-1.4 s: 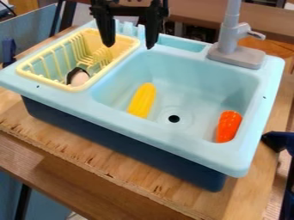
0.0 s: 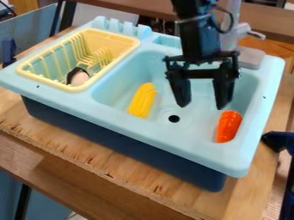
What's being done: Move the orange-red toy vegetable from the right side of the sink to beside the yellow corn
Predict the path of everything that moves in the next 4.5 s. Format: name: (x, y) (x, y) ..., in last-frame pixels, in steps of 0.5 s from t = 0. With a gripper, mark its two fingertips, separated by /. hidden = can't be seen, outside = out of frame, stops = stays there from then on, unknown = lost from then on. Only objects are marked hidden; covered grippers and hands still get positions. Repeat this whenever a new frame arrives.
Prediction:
orange toy carrot: (228, 128) (228, 128) (228, 128) (222, 128) (207, 122) (181, 108) (173, 104) (164, 104) (172, 110) (172, 110)
yellow toy corn: (142, 102) (142, 102) (142, 102) (142, 102) (142, 102) (142, 102) (141, 102) (139, 102) (136, 101) (136, 101)
black robot gripper: (183, 106)/(220, 109) (187, 122)/(222, 121) (198, 130)/(232, 127) (205, 133)/(232, 128) (194, 127)/(217, 124) (167, 110)/(191, 113) (160, 104)/(183, 110) (150, 104)/(174, 110) (154, 110)/(183, 116) (149, 107)/(184, 114)

